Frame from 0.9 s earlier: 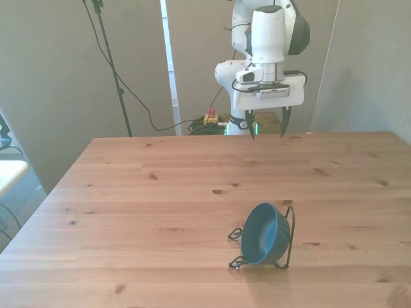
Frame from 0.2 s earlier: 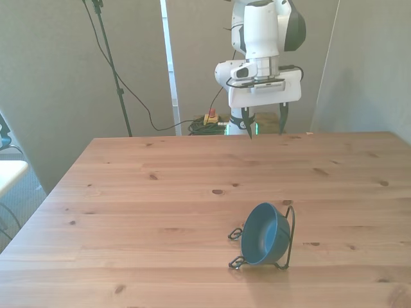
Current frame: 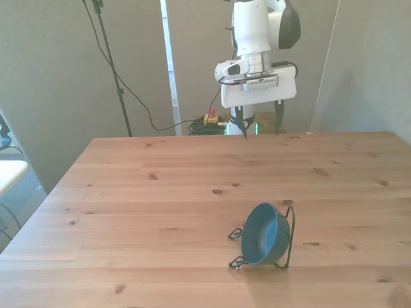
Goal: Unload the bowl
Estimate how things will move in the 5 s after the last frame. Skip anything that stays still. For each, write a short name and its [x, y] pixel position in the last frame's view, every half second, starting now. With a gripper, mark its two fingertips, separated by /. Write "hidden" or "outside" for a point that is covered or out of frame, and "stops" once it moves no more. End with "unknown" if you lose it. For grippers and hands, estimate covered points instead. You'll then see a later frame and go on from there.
gripper: [247, 137]/[275, 133] [241, 150]/[272, 144] [240, 170]/[274, 163] [244, 191]/[280, 181] [243, 200]/[280, 189] [247, 204]/[283, 190] [247, 215]/[282, 199] [252, 222]/[287, 203] [257, 224]/[287, 207] [265, 220]/[281, 209] [275, 211]/[277, 210]

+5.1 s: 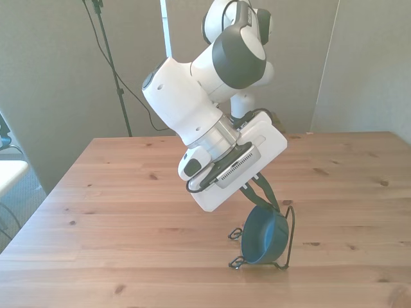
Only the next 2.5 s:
blue bowl: [265, 235] [258, 225] [259, 184] [260, 179] [254, 178] [247, 178]
gripper: [275, 210]/[276, 210] [271, 199]/[271, 199] [272, 160]/[272, 160] [275, 151]/[275, 151] [272, 164]/[272, 164] [263, 167]/[263, 167]

